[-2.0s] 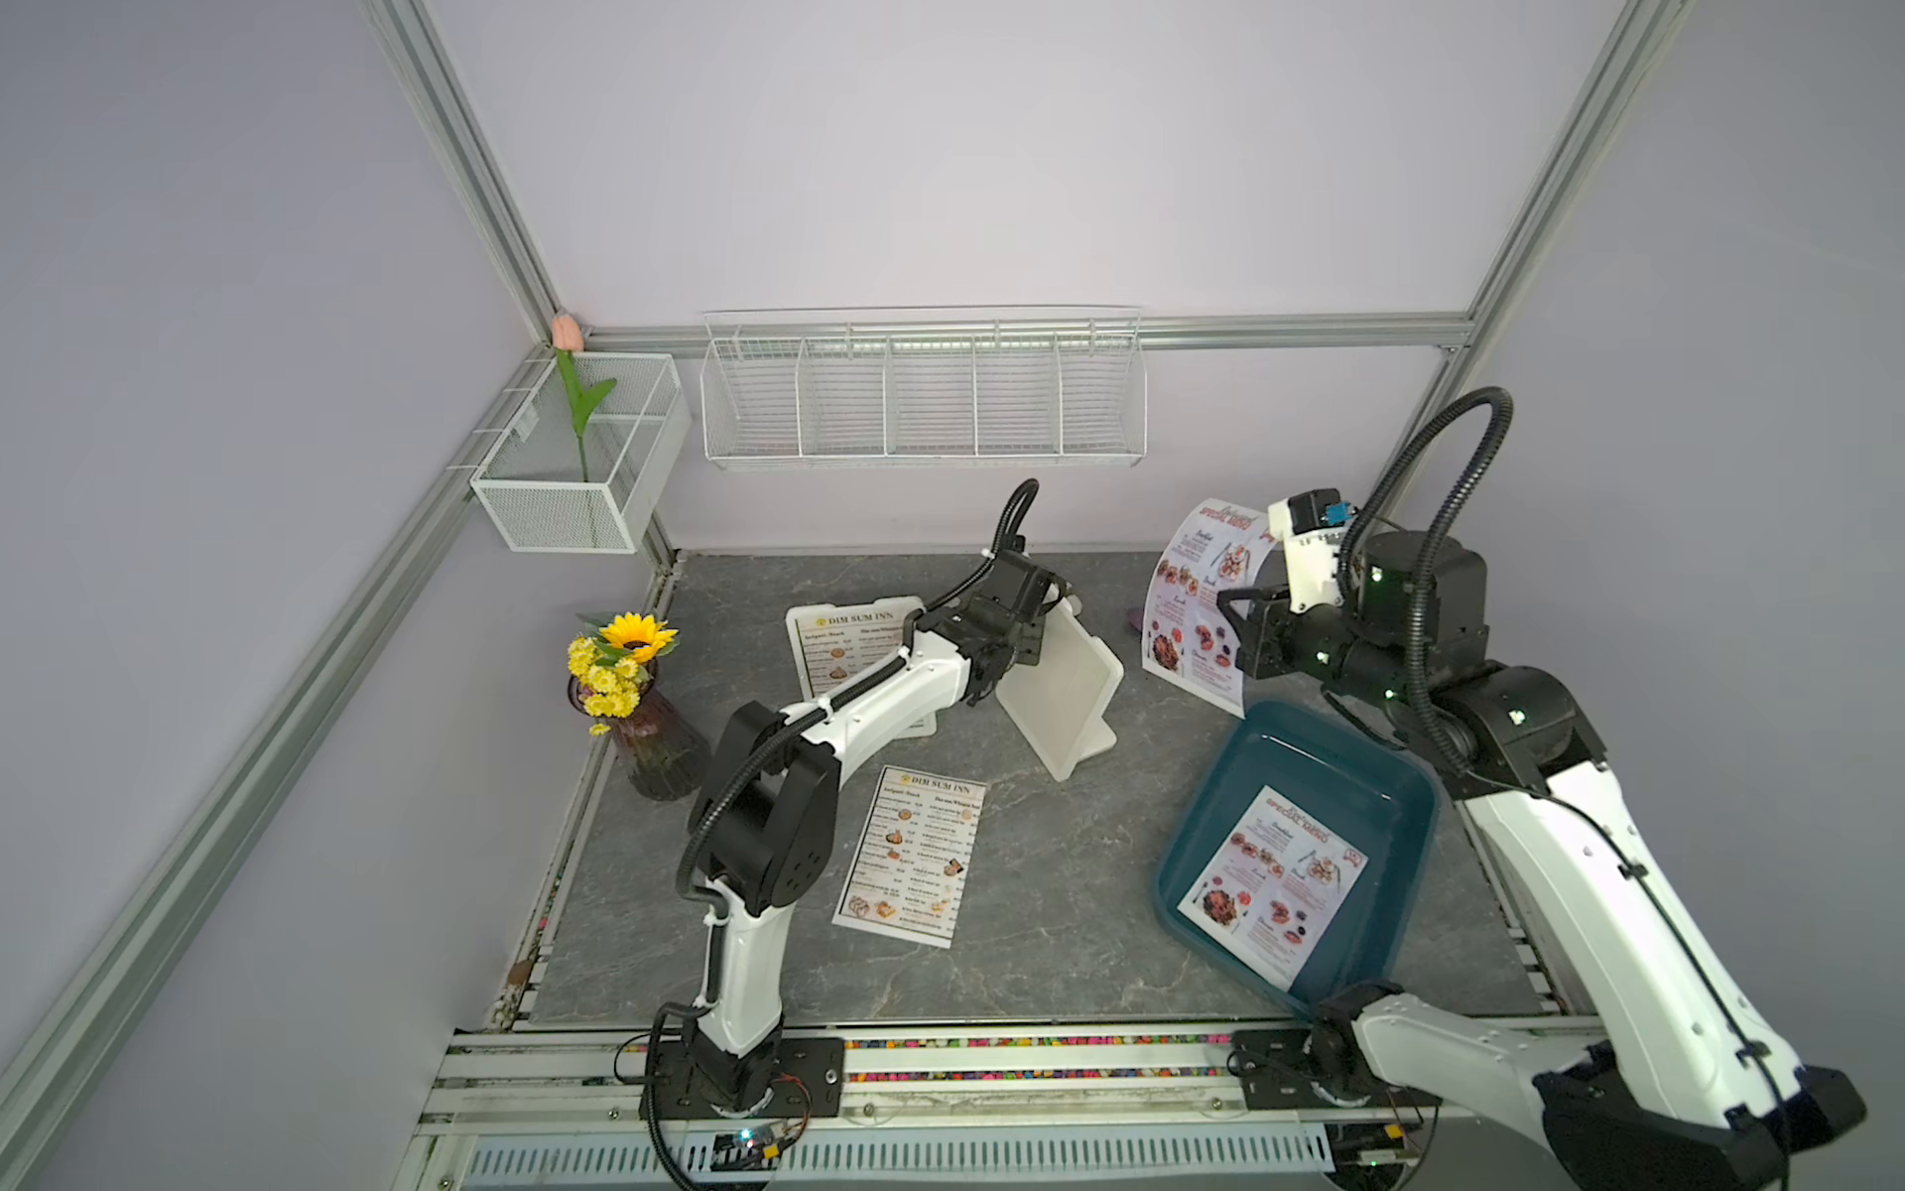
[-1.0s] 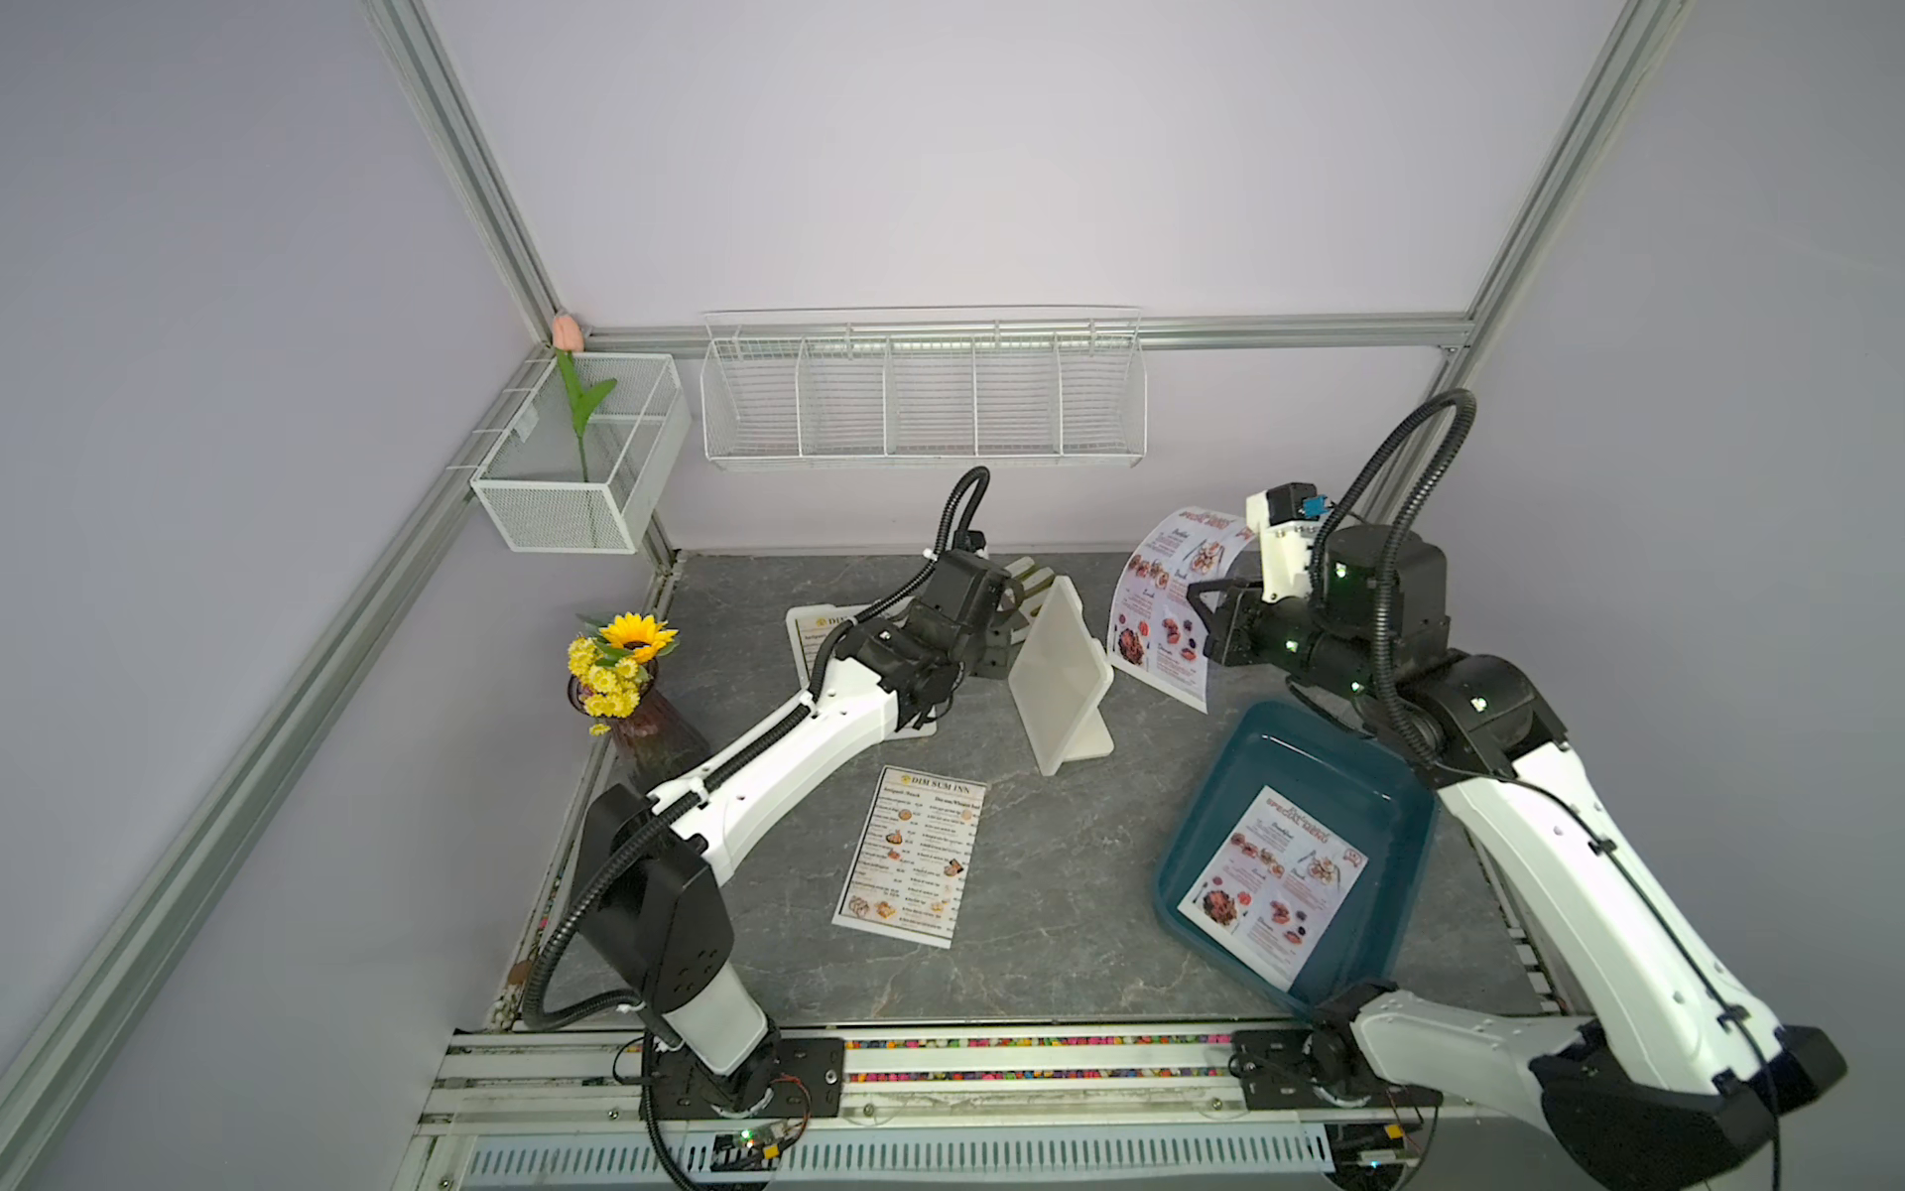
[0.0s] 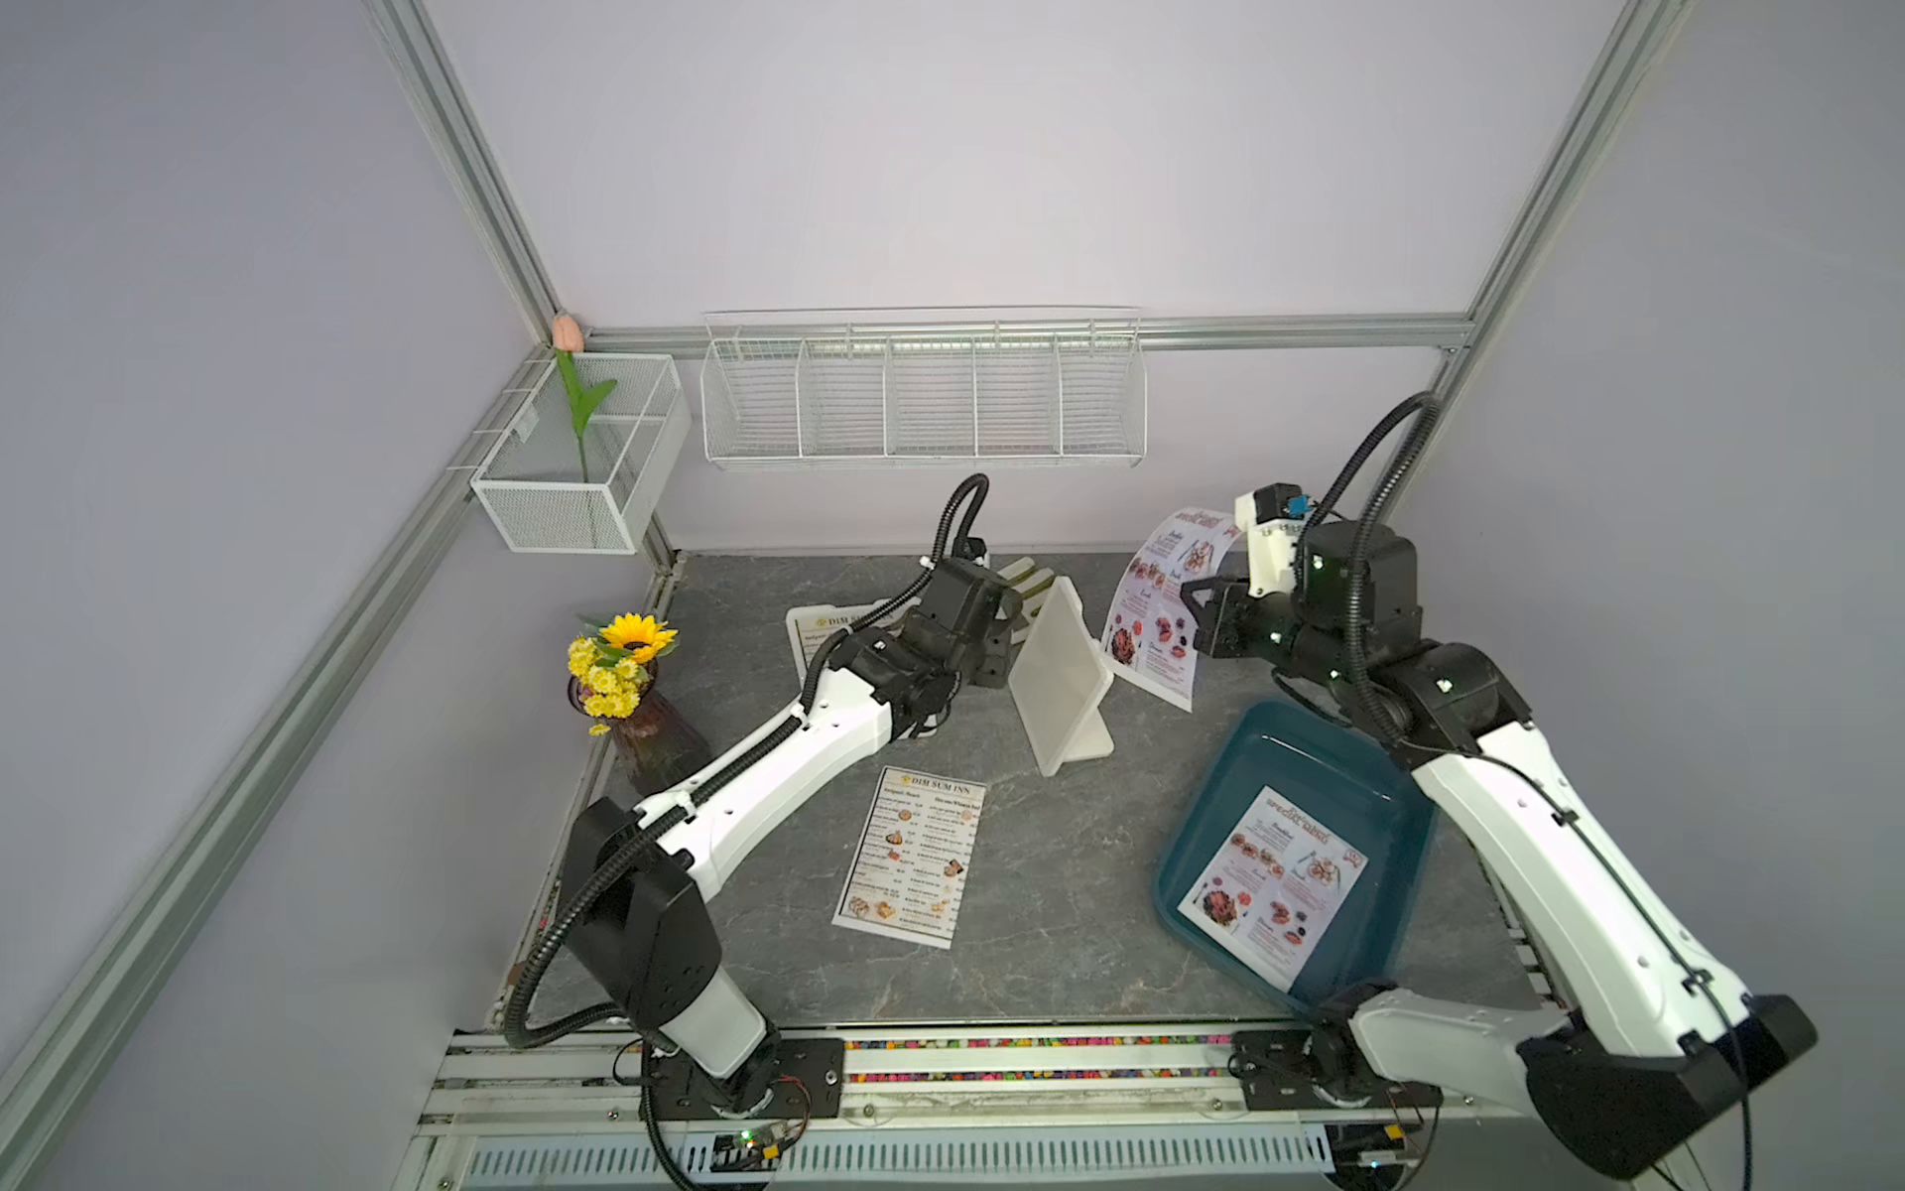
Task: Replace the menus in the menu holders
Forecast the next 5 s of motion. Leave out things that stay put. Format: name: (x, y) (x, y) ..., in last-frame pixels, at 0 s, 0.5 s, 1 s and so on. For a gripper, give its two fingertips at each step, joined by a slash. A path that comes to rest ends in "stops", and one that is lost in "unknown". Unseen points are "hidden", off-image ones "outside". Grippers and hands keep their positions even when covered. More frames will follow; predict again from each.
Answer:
pink menu sheet: (1170, 601) (1152, 607) (1135, 599) (1119, 594) (1112, 572) (1098, 581) (1098, 581) (1113, 573) stops
robot's right gripper: (1183, 590)/(1185, 590) (1166, 590)/(1168, 590) (1141, 575)/(1143, 575) (1124, 579)/(1127, 578) (1114, 564)/(1116, 564) (1104, 575)/(1105, 575) stops

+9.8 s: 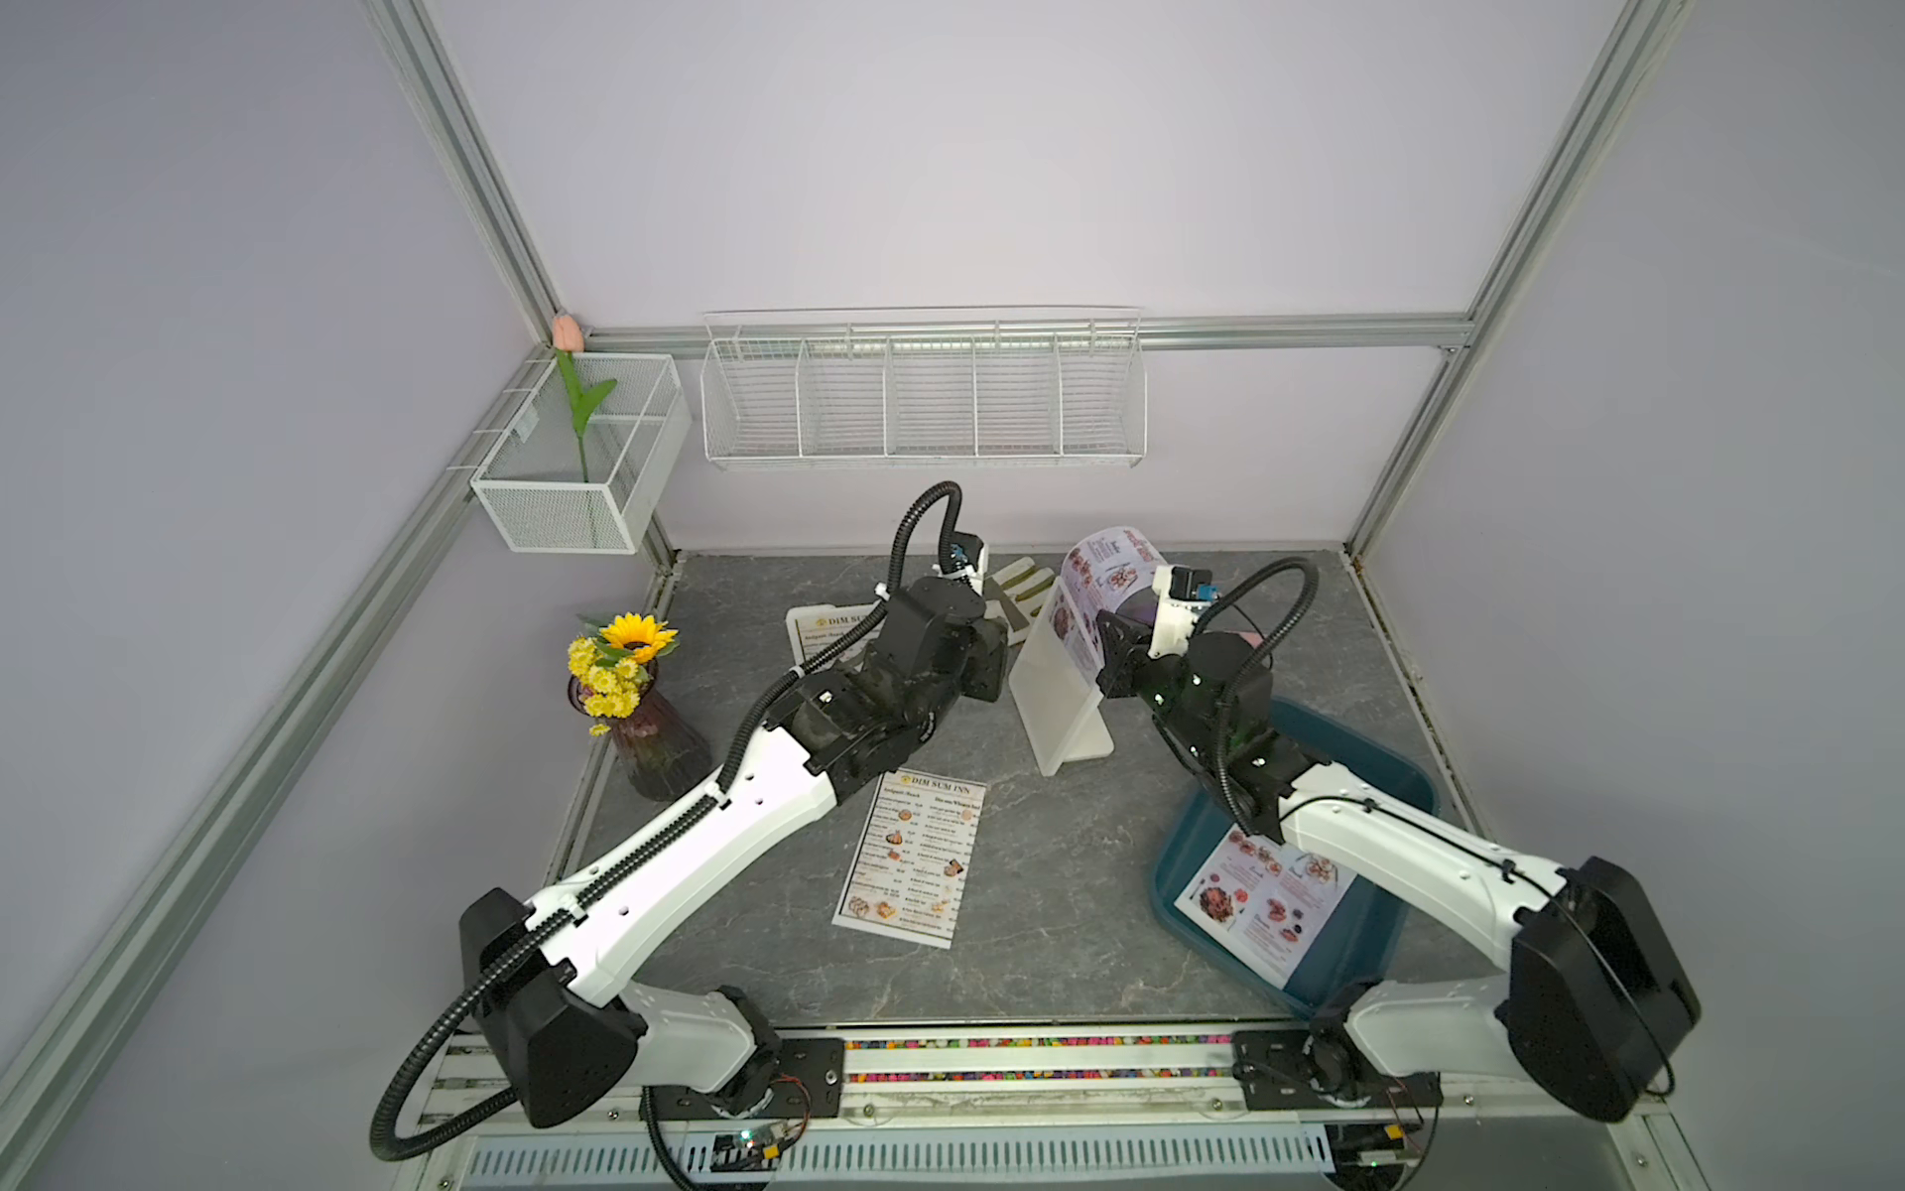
pink menu sheet: (1098, 598) (1095, 604) (1095, 607) (1093, 607) (1090, 607) (1075, 629) (1072, 639) (1069, 645) (1064, 658) stops
robot's right gripper: (1098, 615)/(1102, 615) (1094, 636)/(1103, 635) (1110, 582)/(1139, 579) (1116, 584)/(1133, 581) (1123, 583)/(1127, 583) (1104, 619)/(1109, 617) (1098, 637)/(1111, 633) (1104, 620)/(1111, 619) (1091, 646)/(1098, 644) (1094, 620)/(1110, 616) (1099, 611)/(1102, 611)

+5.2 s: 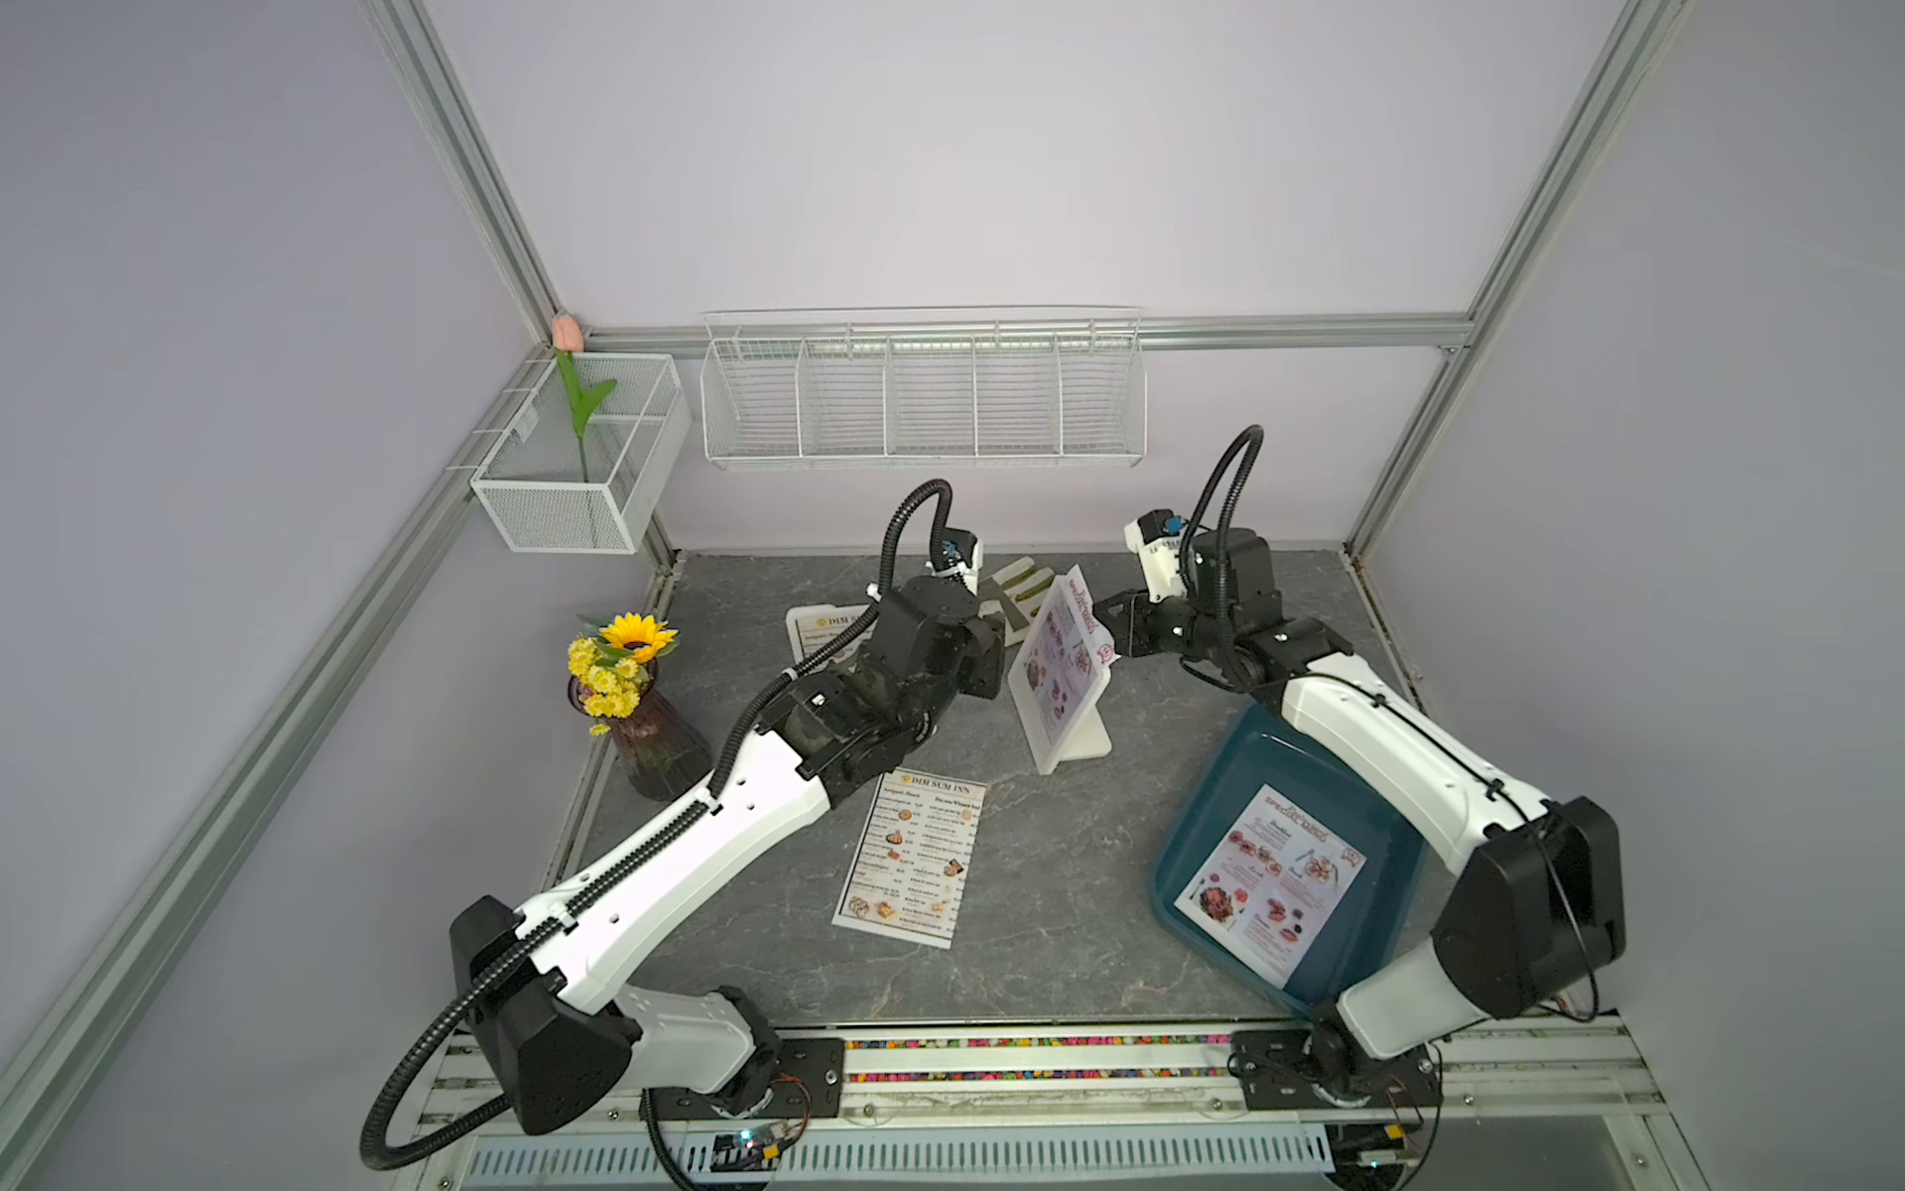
robot's left gripper: (960, 612)/(1001, 620) (960, 612)/(1001, 620) (960, 612)/(1001, 620) (960, 612)/(1001, 621) (960, 612)/(1001, 621) (960, 612)/(1001, 621) (960, 612)/(1000, 620) (954, 615)/(995, 623) (938, 625)/(985, 633) (938, 626)/(984, 635) (931, 639)/(979, 648)
robot's right gripper: (1094, 609)/(1096, 609) (1083, 620)/(1086, 620) (1086, 624)/(1095, 623) (1090, 628)/(1092, 627) (1089, 640)/(1091, 639) (1093, 643)/(1096, 643) (1093, 653)/(1096, 653) (1094, 648)/(1130, 642) (1078, 695)/(1133, 686) (1119, 661)/(1179, 655) (1142, 653)/(1199, 650)

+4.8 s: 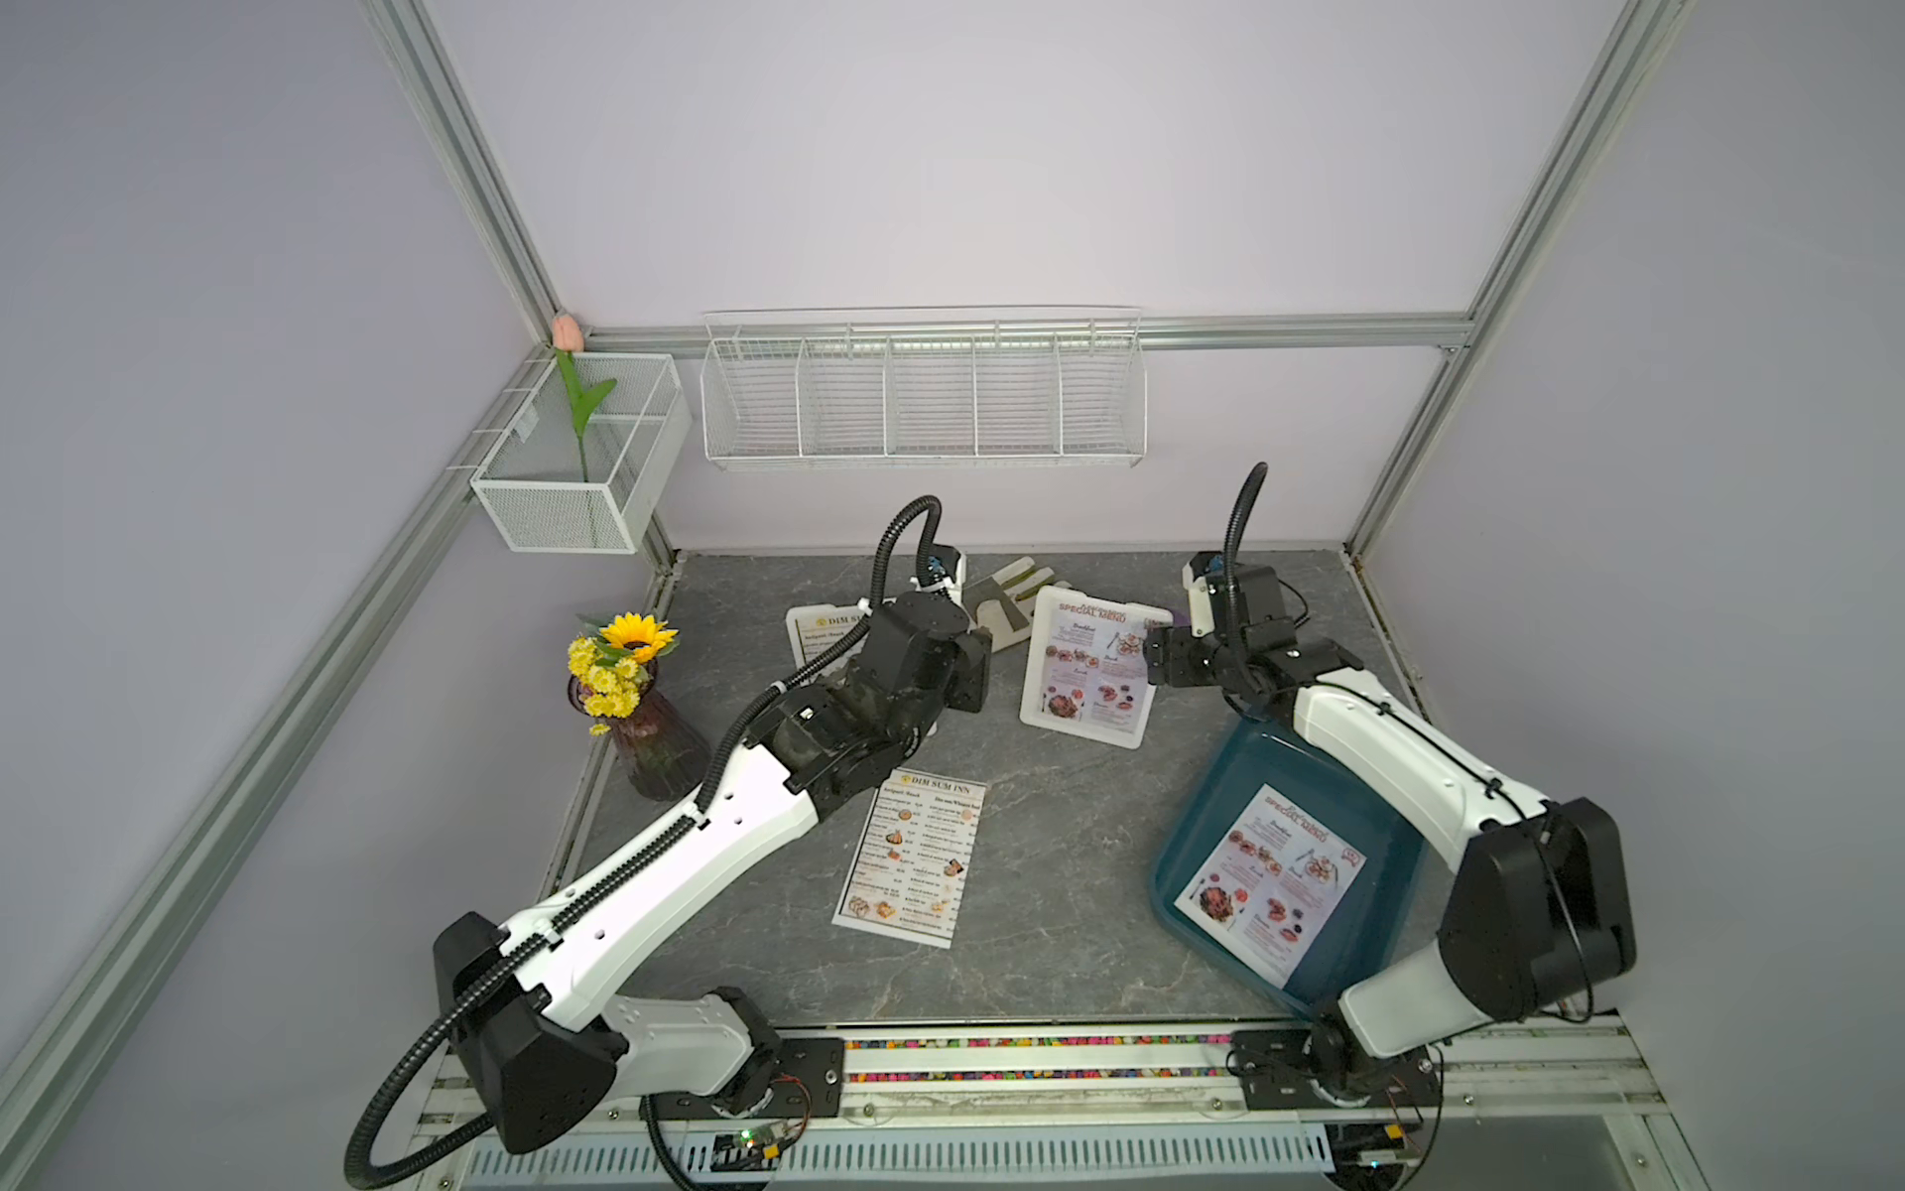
pink menu sheet: (1095, 667) (1092, 667) (1096, 663) (1104, 652) (1107, 637) stops
white menu holder: (1095, 667) (1092, 667) (1096, 661) (1104, 649) (1107, 634) stops
white menu holder: (860, 670) (860, 670) (860, 670) (860, 670) (860, 670) (860, 670) (860, 671) (860, 673) (867, 666) (912, 676) (998, 705)
dim sum menu sheet: (860, 670) (860, 670) (860, 670) (860, 670) (860, 670) (860, 670) (860, 671) (860, 673) (867, 666) (910, 676) (995, 705)
robot's left gripper: (937, 627)/(984, 636) (920, 672)/(969, 679) (911, 681)/(960, 687) (902, 678)/(952, 684) (906, 682)/(955, 688) (885, 674)/(935, 679) (785, 679)/(839, 670) (784, 690)/(838, 681) (784, 690)/(838, 681) (782, 691)/(836, 682) (799, 682)/(852, 674)
robot's right gripper: (1145, 648)/(1207, 645) (1113, 680)/(1149, 680) (1073, 699)/(1094, 701) (1085, 685)/(1105, 686) (1092, 674)/(1112, 676) (1062, 679)/(1098, 677) (923, 689)/(961, 666) (895, 677)/(920, 658) (905, 683)/(911, 678) (943, 694)/(947, 691) (1043, 737)/(1048, 732)

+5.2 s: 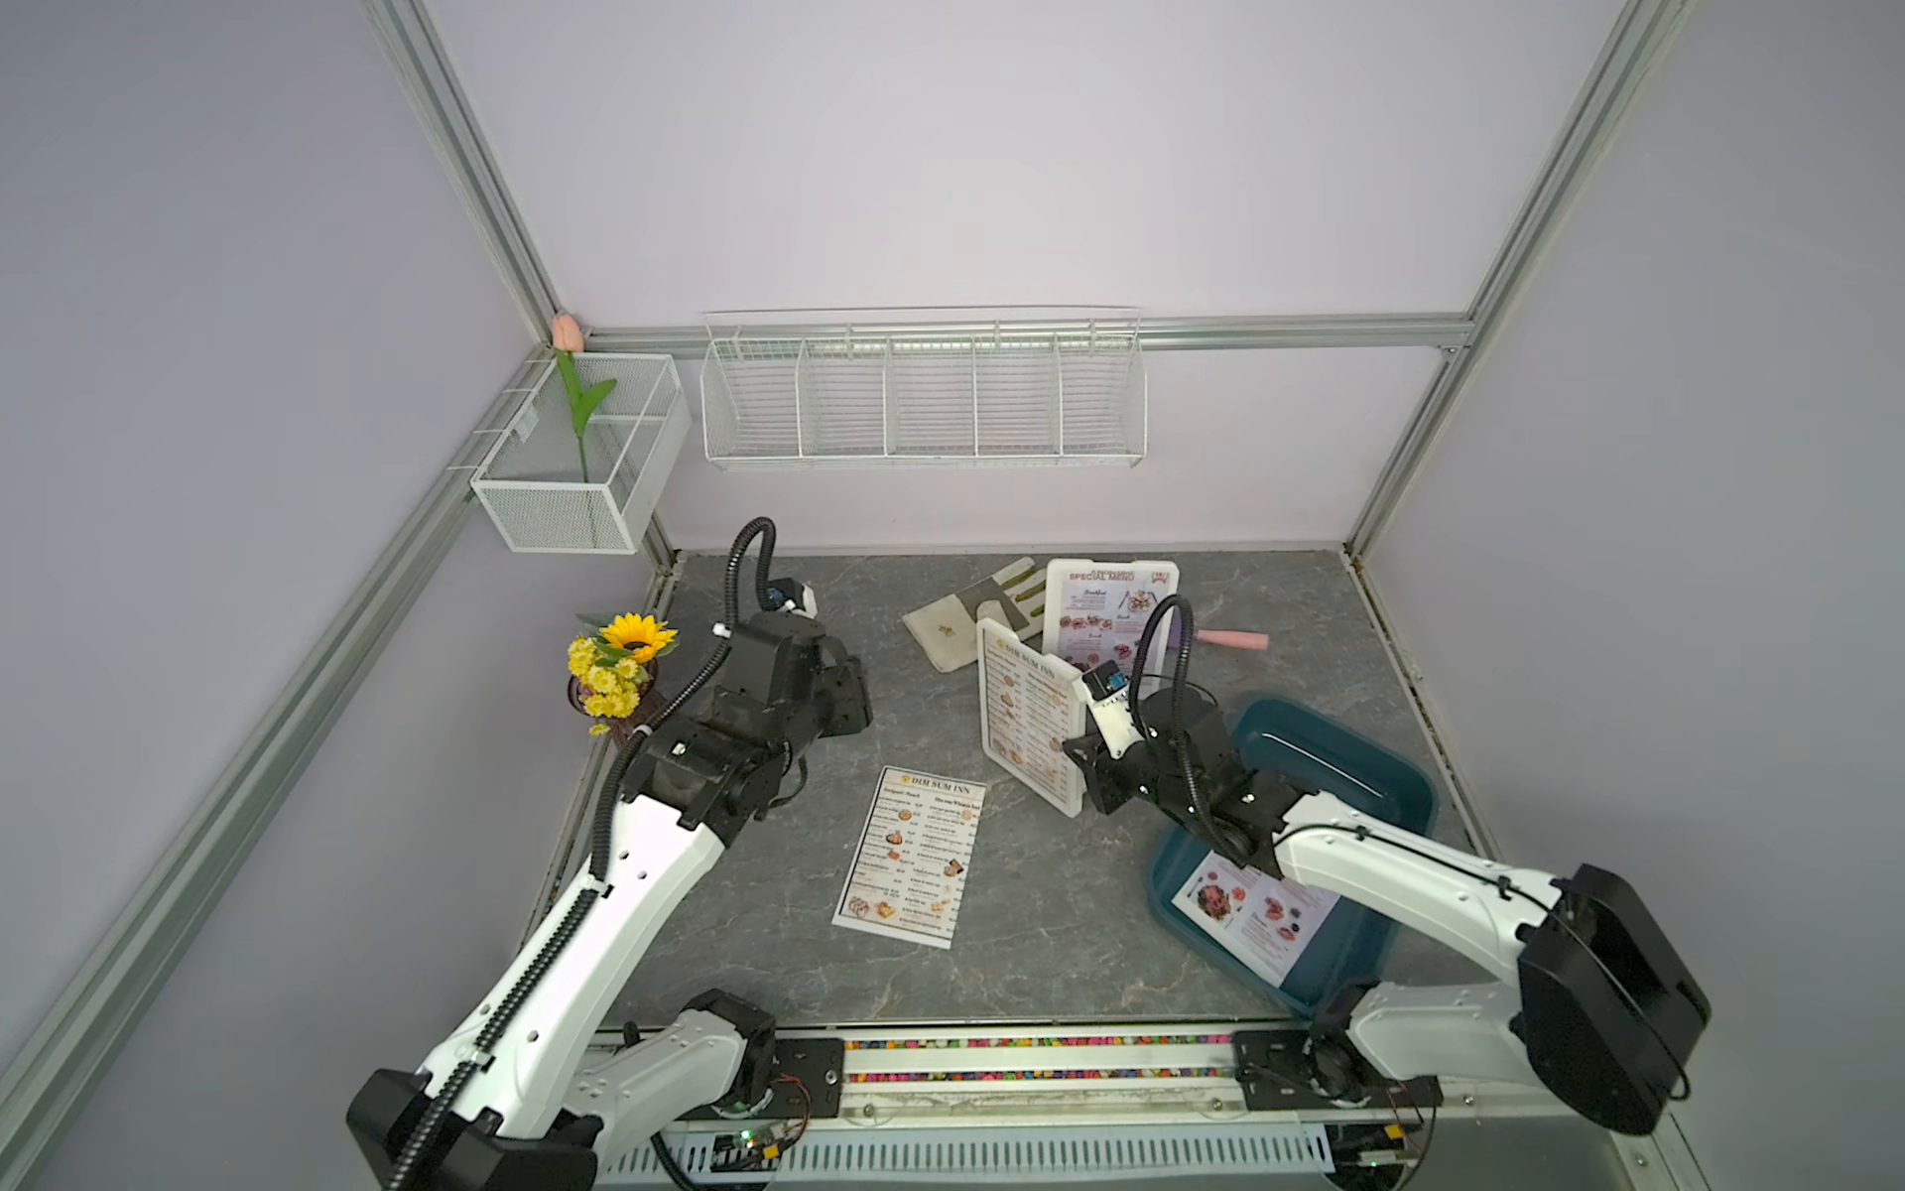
dim sum menu sheet: (1033, 718) (1045, 729) (1045, 729) (1045, 729) (1045, 729) (1045, 729) (1045, 729) (1045, 724) (1048, 709) (1065, 638) (982, 664)
robot's left gripper: (812, 679)/(863, 672) (828, 677)/(878, 671) (856, 681)/(905, 678) (858, 684)/(908, 681) (855, 682)/(905, 679) (852, 681)/(902, 677) (851, 684)/(902, 681) (851, 686)/(902, 683) (851, 685)/(902, 681) (816, 643)/(867, 634) (764, 625)/(815, 610)
robot's right gripper: (1066, 746)/(1072, 741) (1067, 778)/(1088, 763) (1097, 678)/(1123, 666) (1058, 659)/(1073, 653) (1054, 669)/(1067, 664) (1054, 671)/(1060, 668) (1053, 671)/(1056, 670) (1053, 666)/(1056, 665) (1061, 637)/(1063, 637) (1071, 586)/(1072, 585) (960, 668)/(960, 667)

